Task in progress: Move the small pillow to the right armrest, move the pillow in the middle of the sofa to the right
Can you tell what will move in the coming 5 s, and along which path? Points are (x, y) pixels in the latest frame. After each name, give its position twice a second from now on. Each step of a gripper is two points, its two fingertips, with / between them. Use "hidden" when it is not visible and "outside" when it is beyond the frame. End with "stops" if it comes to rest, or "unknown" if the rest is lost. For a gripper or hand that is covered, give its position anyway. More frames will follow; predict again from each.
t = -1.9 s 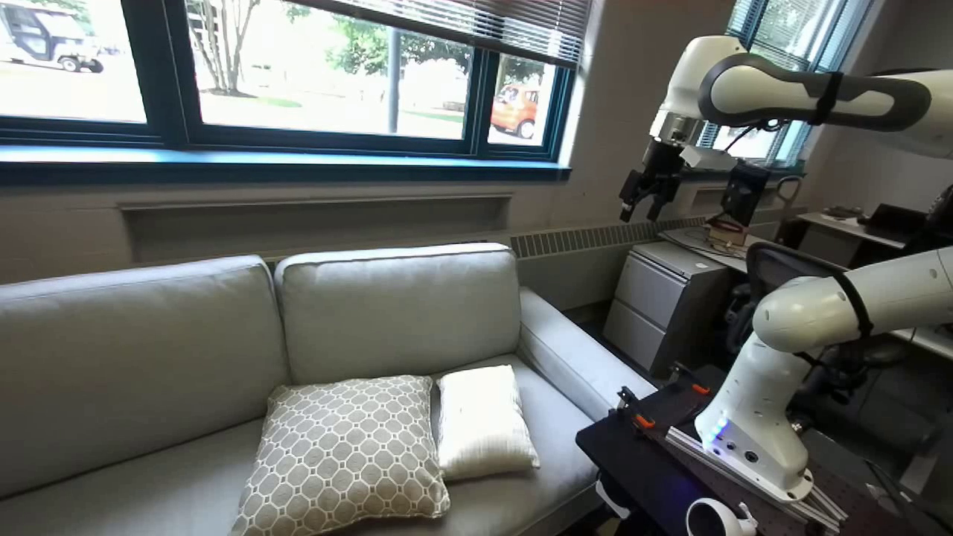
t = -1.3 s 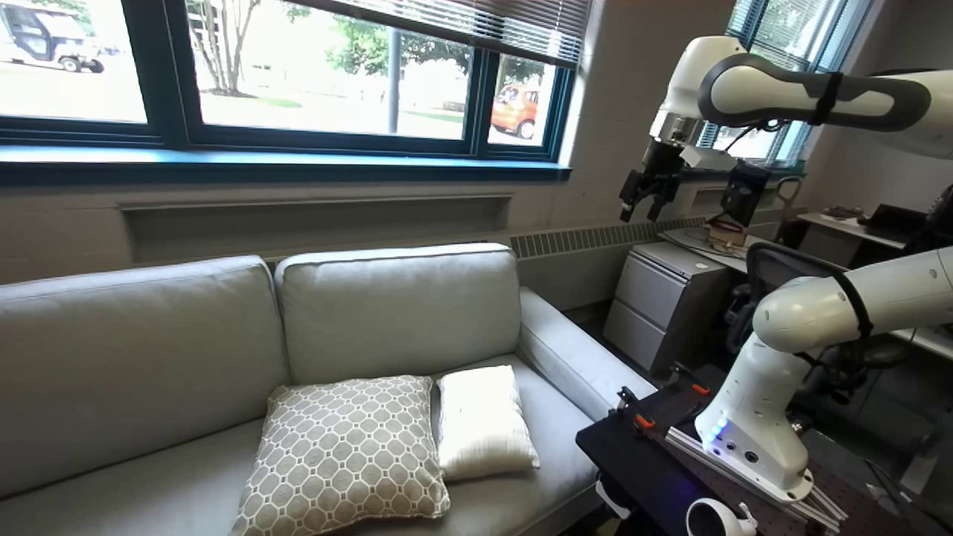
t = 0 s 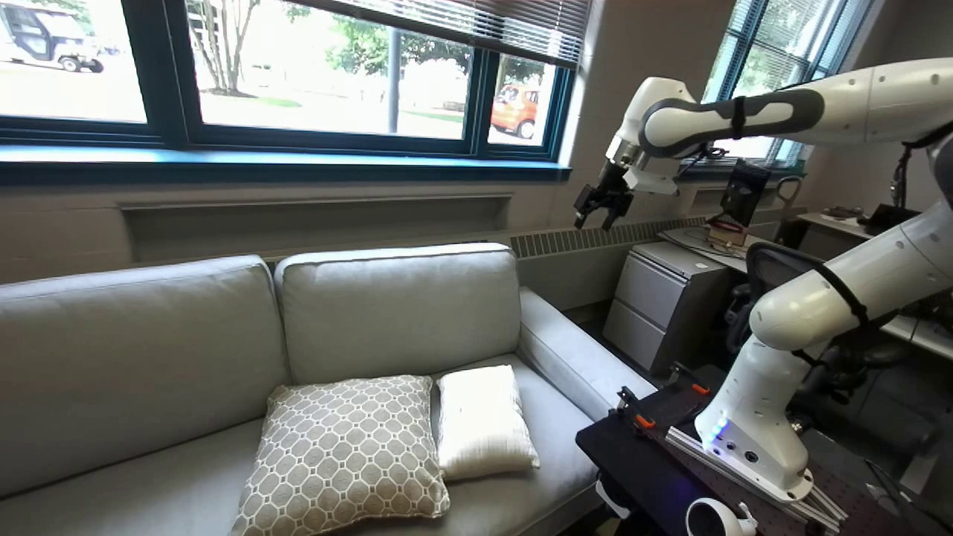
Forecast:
gripper: (604, 229)/(579, 227) (574, 270)/(549, 269) (556, 292)/(531, 290) (549, 305)/(525, 304) (535, 315)/(513, 313) (526, 345)/(504, 340) (517, 366)/(496, 359) (518, 378)/(498, 368) (510, 389)/(492, 373) (497, 387)/(489, 377) (492, 379)/(489, 376)

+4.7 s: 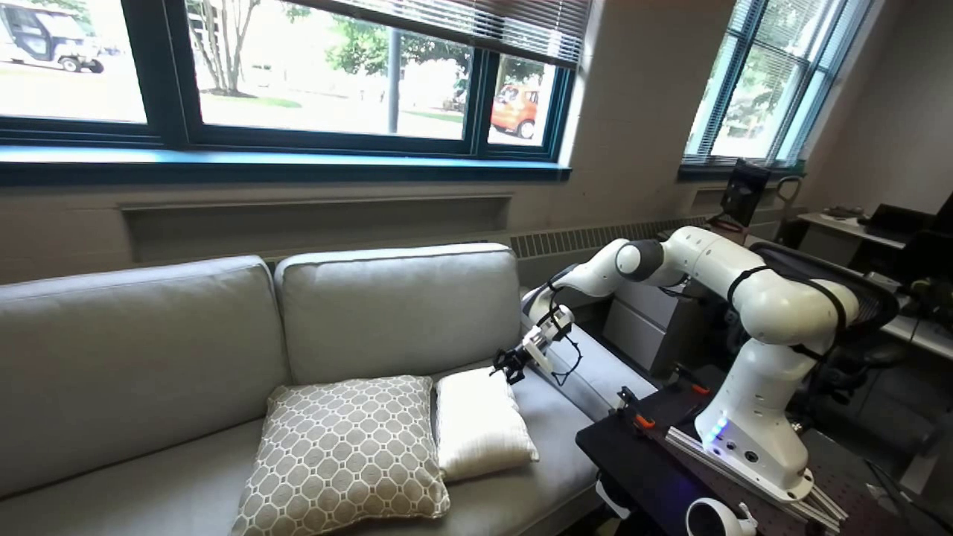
small white pillow: (482, 423) (480, 420) (485, 409) (500, 394) (550, 372) (583, 334) (566, 299) (568, 317) (569, 334) (569, 350) (570, 356)
gripper: (495, 384)/(490, 378) (490, 374)/(488, 371) (489, 356)/(487, 354) (512, 339)/(508, 337) (565, 322)/(561, 321) (597, 273)/(593, 273) (574, 245)/(570, 245) (563, 267)/(560, 267) (571, 280)/(568, 281) (566, 298)/(563, 299) (565, 309)/(562, 310)

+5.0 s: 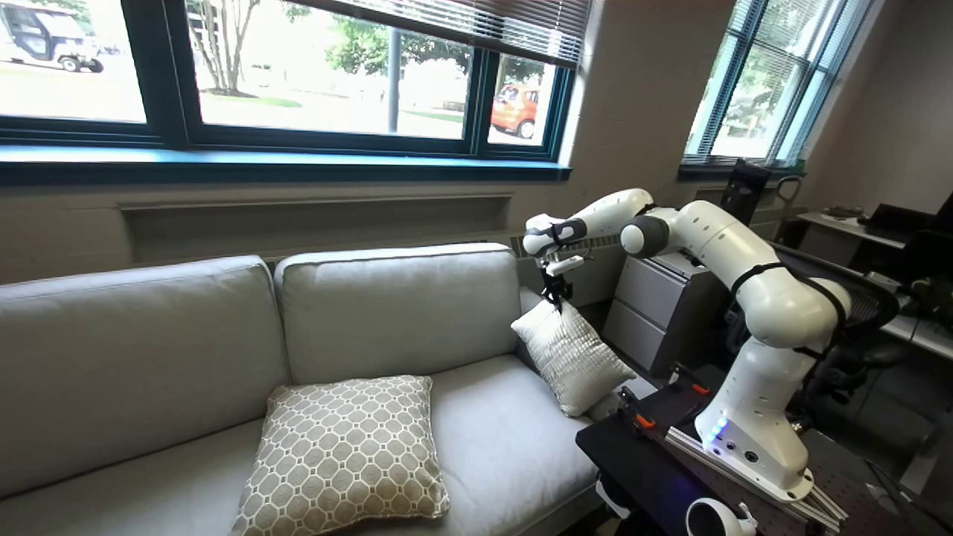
small white pillow: (570, 356) (563, 356) (556, 357) (550, 358) stops
gripper: (565, 309)/(562, 310) (554, 308)/(552, 309) (549, 299)/(546, 301) (558, 303)/(545, 310) (557, 292)/(538, 299) (533, 256)/(512, 256) (491, 259)/(469, 253) (467, 292)/(443, 287) (462, 321)/(437, 319) (486, 334)/(460, 333) (484, 364)/(458, 359)

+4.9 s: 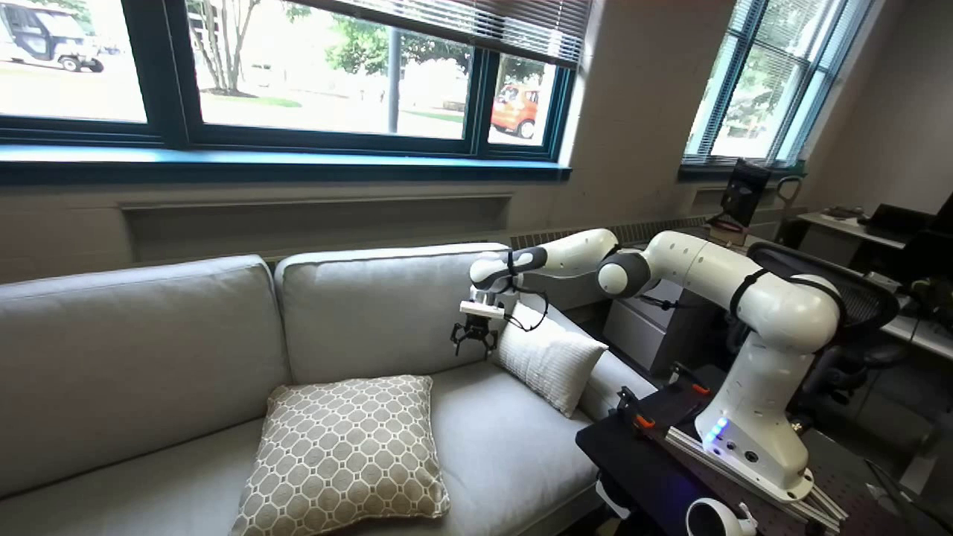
gripper: (484, 360)/(459, 355) (466, 371)/(443, 359) (433, 374)/(409, 358) (437, 378)/(413, 364) (444, 388)/(419, 375) (451, 420)/(426, 405) (450, 411)/(428, 393) (457, 399)/(436, 383) (457, 389)/(438, 371) (446, 398)/(429, 378) (420, 403)/(400, 382)

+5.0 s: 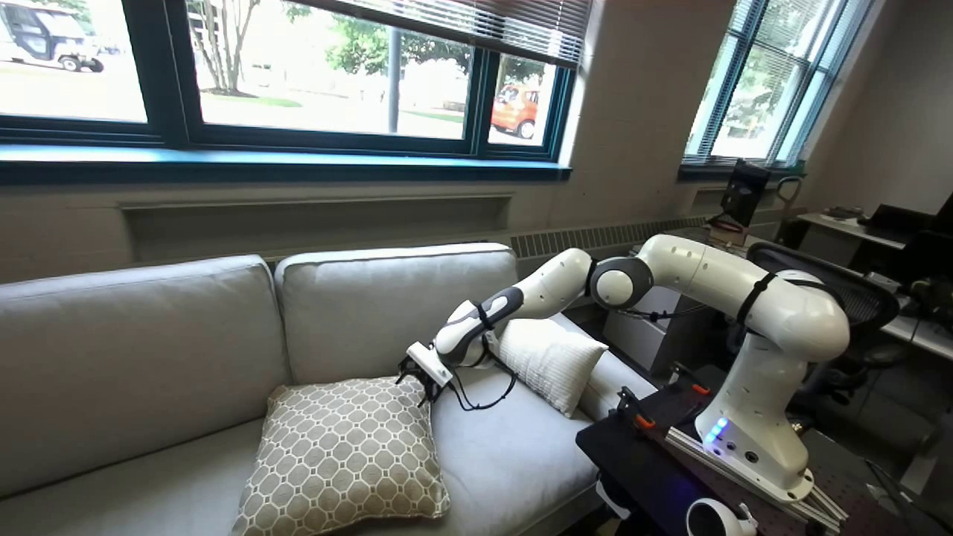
gripper: (420, 403)/(400, 382) (414, 436)/(389, 417) (428, 478)/(399, 462) (463, 511)/(434, 493) (471, 520)/(442, 500) (449, 478)/(424, 457) (441, 448)/(419, 426) (441, 468)/(417, 447) (443, 465)/(419, 444) (444, 455)/(421, 433) (445, 467)/(421, 446)

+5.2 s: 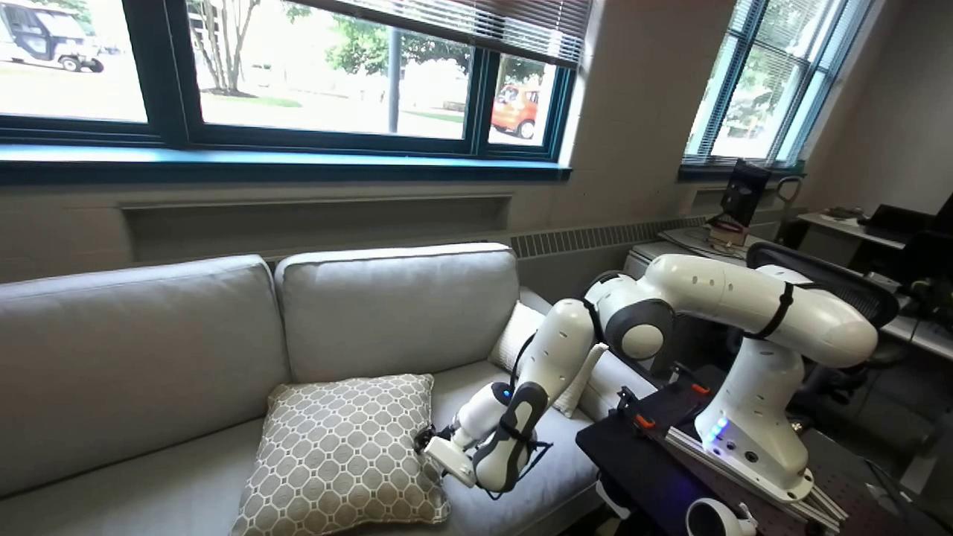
large beige patterned pillow: (347, 453) (344, 451) (345, 451) (345, 451) (345, 451) (343, 451) (337, 449) (331, 448) (339, 464) (348, 481) (351, 482)
gripper: (442, 469)/(417, 449) (432, 452)/(410, 435) (436, 455)/(411, 437) (435, 456)/(412, 440) (430, 456)/(421, 449) (426, 453)/(424, 451) (422, 440)/(420, 438) (404, 416)/(403, 413) (398, 426)/(396, 423) (384, 432)/(382, 427) (411, 435)/(397, 413)

